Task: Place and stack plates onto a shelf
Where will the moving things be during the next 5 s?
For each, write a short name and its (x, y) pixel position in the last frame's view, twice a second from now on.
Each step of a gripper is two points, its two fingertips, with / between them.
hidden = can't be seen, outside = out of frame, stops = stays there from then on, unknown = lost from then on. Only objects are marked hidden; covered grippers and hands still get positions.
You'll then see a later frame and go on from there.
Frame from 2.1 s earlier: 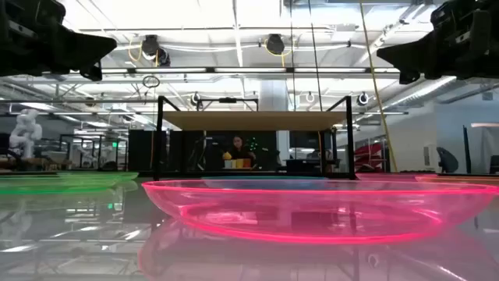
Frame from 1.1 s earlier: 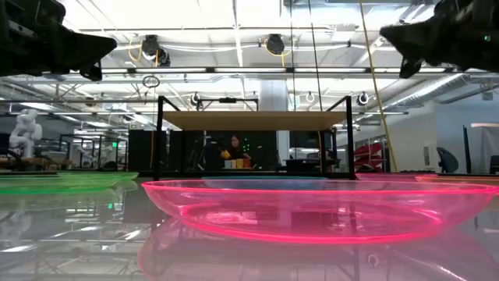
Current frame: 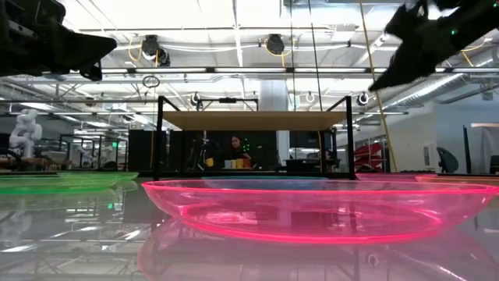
pink translucent plate: (396, 178) (396, 178) (396, 178) (397, 175) (388, 147) (350, 70) (302, 100) (302, 108) stops
robot's right gripper: (370, 94)/(370, 95) (380, 152)/(382, 147) (391, 184)/(392, 177) (390, 178)/(390, 178) (372, 131)/(372, 131) (330, 52)/(330, 52) (290, 93)/(290, 93) (287, 102)/(287, 101) (281, 75)/(283, 74) (315, 7)/(311, 14) (331, 12)/(325, 20)

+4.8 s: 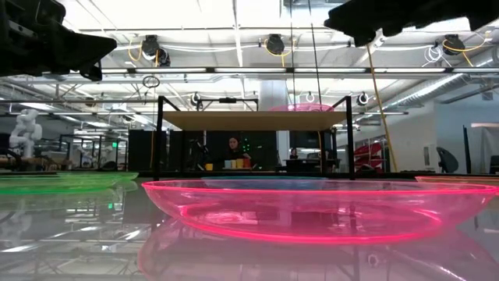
pink translucent plate: (320, 209) (320, 209) (320, 209) (320, 209) (320, 209) (320, 209) (320, 209) (320, 212) (337, 211) (313, 94) (295, 57)
robot's left gripper: (115, 44)/(114, 44) (115, 35)/(113, 34) (112, 20)/(111, 18) (110, 18)/(109, 17) outside (185, 7)/(180, 8) (182, 108)/(139, 129) (180, 168)/(119, 207) (209, 185)/(187, 202) (215, 104)/(214, 104) (268, 39)/(268, 39)
robot's right gripper: (329, 17)/(323, 25) (337, 16)/(331, 25) (338, 19)/(331, 27) (336, 26)/(331, 33) (336, 30)/(331, 37) (337, 28)/(332, 36) (337, 28)/(332, 36) (337, 28)/(331, 36) (337, 28)/(332, 36) outside outside

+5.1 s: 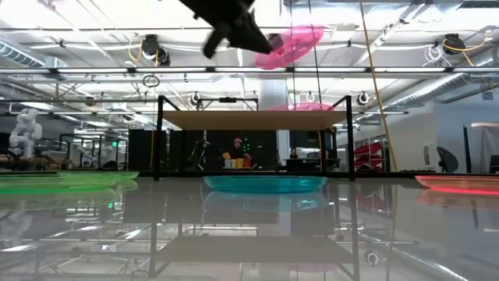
pink translucent plate: (290, 47) (292, 84) (291, 110) stops
robot's left gripper: (270, 52)/(270, 52) (278, 87)/(278, 88) (284, 69)/(282, 77) outside outside outside stops
robot's right gripper: outside outside outside outside (361, 1)/(358, 9) (377, 57)/(373, 62) (458, 137)/(448, 139) (477, 172)/(467, 167) (474, 170)/(465, 167) (486, 192)/(479, 187) (487, 192)/(482, 189)

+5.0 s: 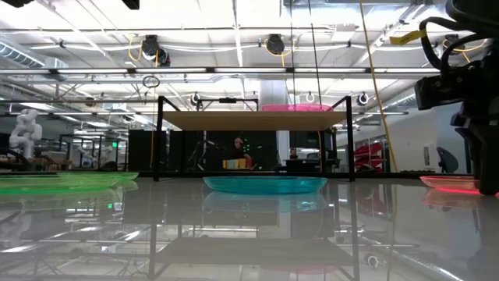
orange translucent plate: (476, 184) (463, 173) (438, 125) (345, 29) (301, 44) (296, 67) (299, 84) (302, 102) (303, 108) stops
robot's right gripper: (488, 193)/(482, 190) (479, 161)/(478, 161) (443, 54)/(443, 54) outside (285, 19)/(285, 19) (271, 92)/(271, 92) (282, 86)/(282, 86) (293, 93)/(293, 93) (289, 94)/(291, 92) (312, 10)/(313, 16) (326, 16)/(323, 24)

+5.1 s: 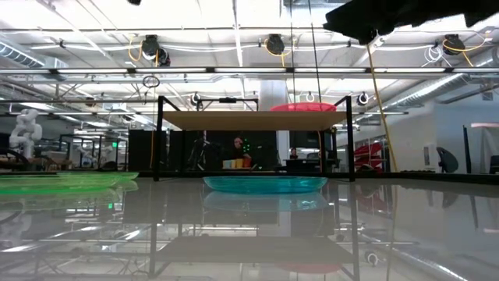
orange translucent plate: hidden hidden hidden hidden hidden (2, 186) (24, 139) (95, 71) (269, 49) (295, 57) (300, 85)
robot's left gripper: outside (117, 76)/(92, 62) (82, 95)/(50, 79) (25, 163)/outside (26, 172)/outside (9, 198)/outside (8, 152)/(7, 152) (162, 59)/(162, 59) (248, 45)/(248, 45) (275, 67)/(275, 67) (274, 89)/(274, 89)
robot's right gripper: (327, 17)/(324, 26) (330, 21)/(327, 30) (330, 21)/(327, 31) (331, 22)/(327, 31) (331, 22)/(327, 31) (331, 22)/(327, 32) (330, 21)/(327, 31) (334, 13)/(330, 23) outside outside outside

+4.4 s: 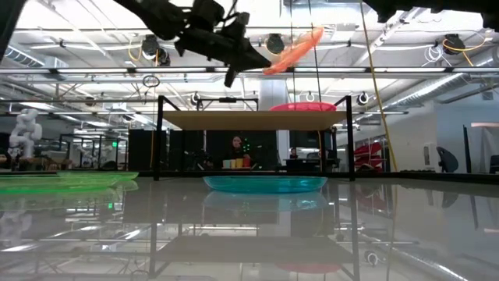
orange translucent plate: (294, 52) (299, 79) (303, 107) stops
robot's left gripper: (270, 63)/(270, 63) (276, 88)/(276, 88) (275, 90)/(279, 84) (253, 4)/outside outside (190, 22)/(188, 13) (190, 21)/(189, 12) (179, 21)/(177, 12) (156, 12)/(152, 2) (157, 21)/(154, 13) (157, 22)/(154, 13)
robot's right gripper: outside outside outside outside/(344, 3) (351, 14)/(345, 24) (353, 41)/(347, 50) (344, 23)/(339, 32) (474, 96)/(457, 113) outside outside outside

